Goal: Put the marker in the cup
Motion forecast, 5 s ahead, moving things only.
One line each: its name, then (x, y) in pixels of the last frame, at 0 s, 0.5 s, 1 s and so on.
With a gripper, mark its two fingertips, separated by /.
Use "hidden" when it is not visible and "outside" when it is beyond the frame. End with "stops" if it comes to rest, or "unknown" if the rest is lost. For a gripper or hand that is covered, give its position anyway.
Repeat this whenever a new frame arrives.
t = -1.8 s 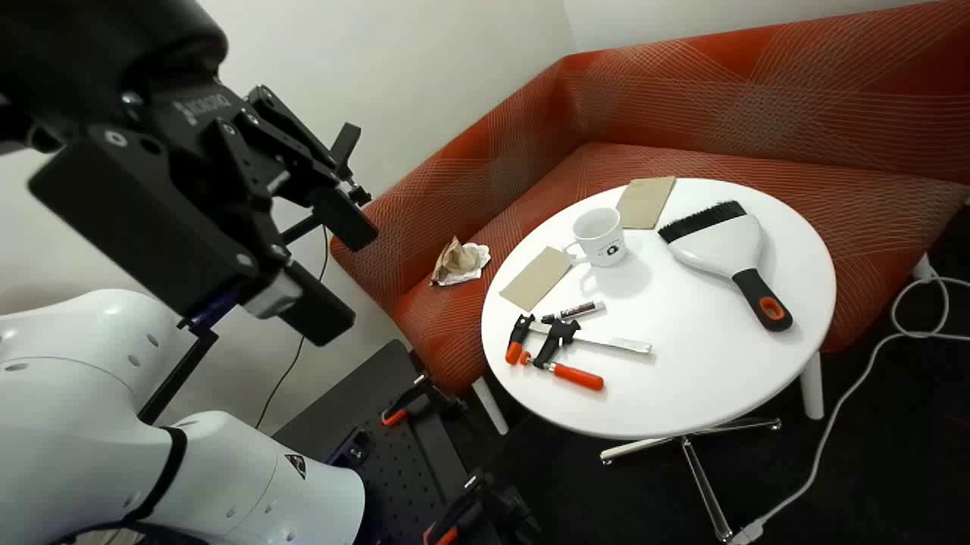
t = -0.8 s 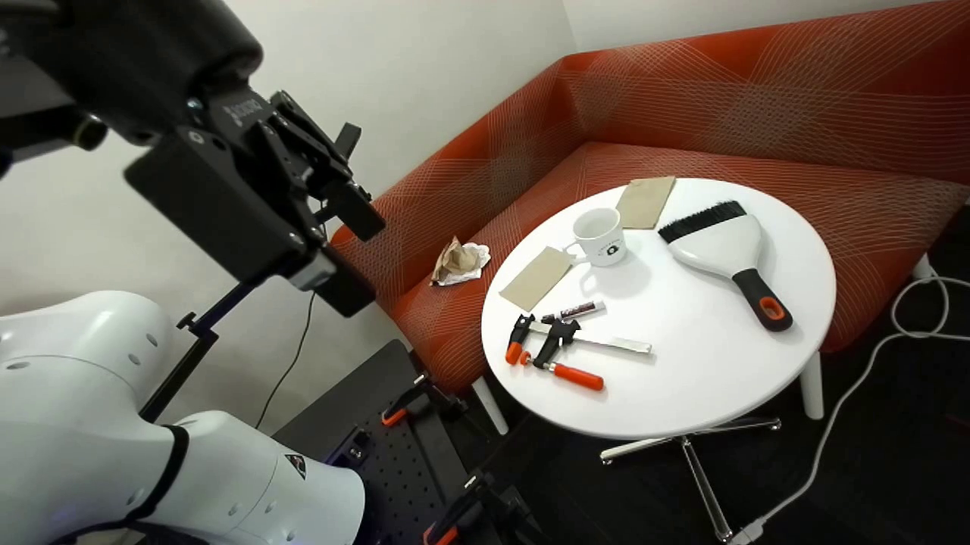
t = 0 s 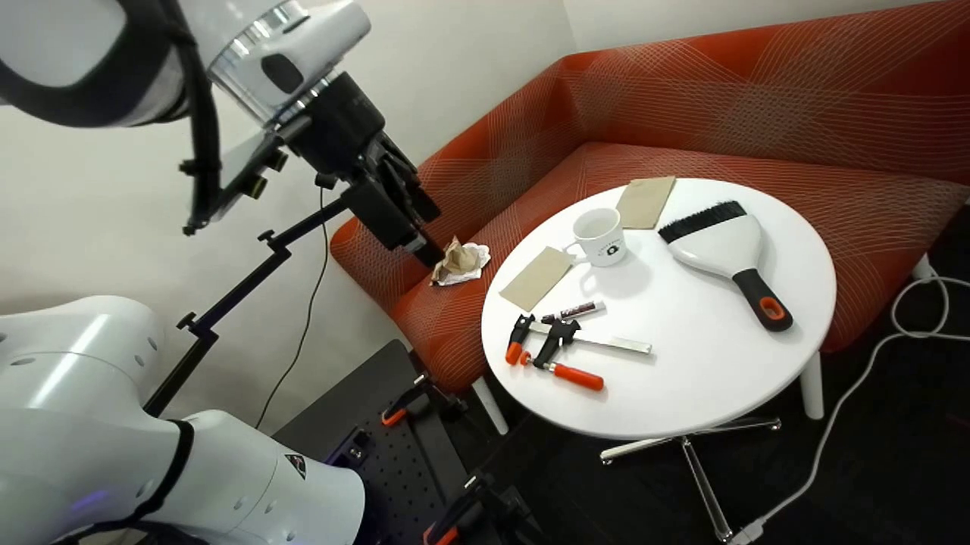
gripper: (439, 258)/(435, 218) (459, 254)/(457, 217) (461, 259)/(458, 223) (467, 253)/(462, 218) (496, 258)/(486, 225) (526, 282)/(517, 248) (557, 291)/(547, 258) (572, 293)/(562, 261) (581, 302)/(572, 270) (590, 311)/(581, 278) (592, 317)/(585, 288)

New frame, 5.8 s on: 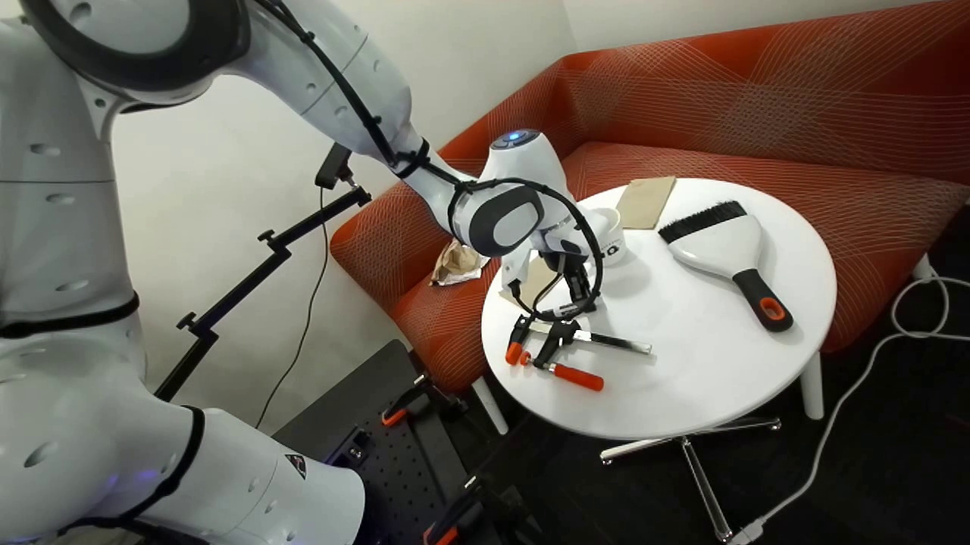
white marker with dark cap: (571, 309) (555, 280) (530, 239) (525, 192) (526, 188) (529, 183) (532, 179) (535, 174) (542, 170) (569, 162) hidden
gripper: (592, 309)/(590, 302) (576, 281)/(574, 274) (553, 234)/(549, 229) (546, 181)/(540, 179) (547, 178)/(541, 176) (553, 174)/(545, 173) (549, 167)/(539, 166) (548, 161)/(538, 161) (551, 154)/(540, 155) (573, 136)/(562, 139) (593, 153)/(582, 157)

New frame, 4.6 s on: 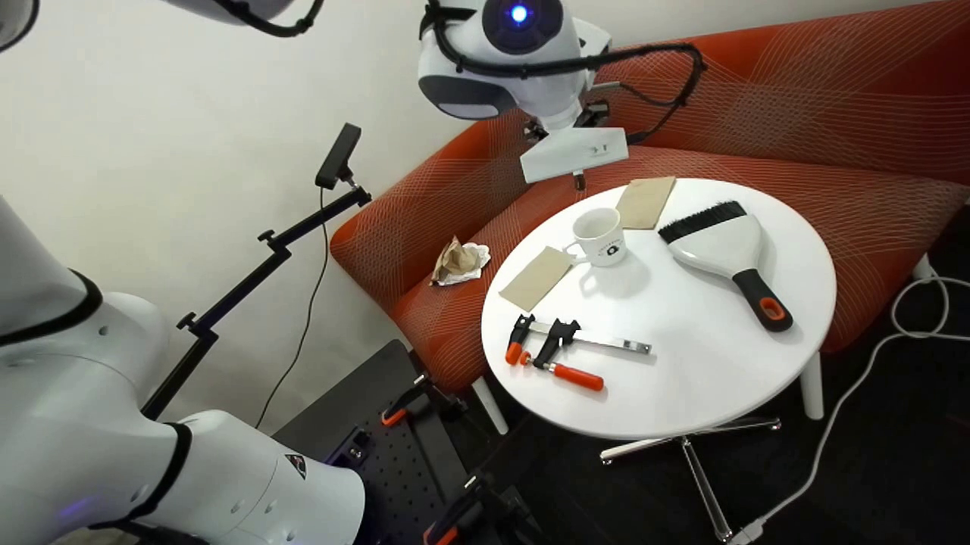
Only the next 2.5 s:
gripper: (579, 140)/(568, 143) (593, 154)/(583, 158) (595, 158)/(585, 162) (594, 169)/(584, 173) (590, 183)/(580, 186) (596, 195)/(578, 201)

